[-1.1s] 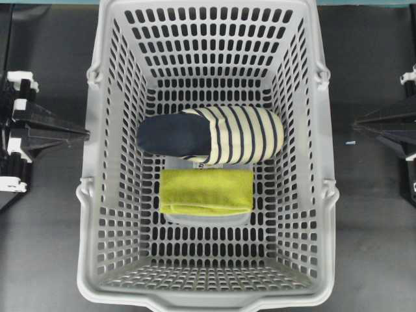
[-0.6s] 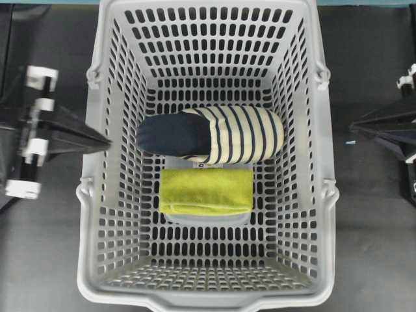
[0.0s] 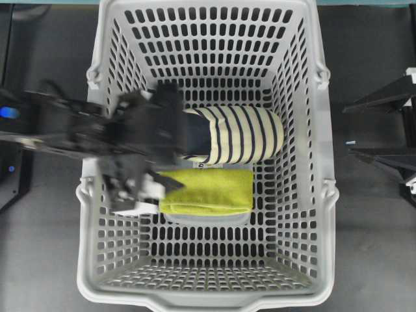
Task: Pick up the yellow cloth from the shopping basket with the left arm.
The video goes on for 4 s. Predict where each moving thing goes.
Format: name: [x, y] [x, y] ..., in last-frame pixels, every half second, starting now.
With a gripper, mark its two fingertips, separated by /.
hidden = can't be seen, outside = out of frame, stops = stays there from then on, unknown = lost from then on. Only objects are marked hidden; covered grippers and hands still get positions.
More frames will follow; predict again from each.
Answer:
yellow cloth: [206, 192] [206, 192] [206, 191] [206, 190] [206, 183] [204, 169] [205, 162] stops
robot's left gripper: [200, 149]/[196, 192] [223, 176]/[219, 223] [217, 182]/[212, 225] [214, 196]/[213, 206] [229, 175]/[227, 188] [224, 162]/[223, 175] [225, 157]/[224, 170] [224, 156]/[223, 169] [224, 152]/[223, 165]
robot's right gripper: [362, 168]/[356, 113] [362, 163]/[357, 109] [362, 162]/[358, 108] [363, 162]/[359, 108] [369, 160]/[364, 105] [369, 160]/[364, 105] [369, 160]/[365, 106] [375, 159]/[370, 103] [378, 158]/[373, 103]

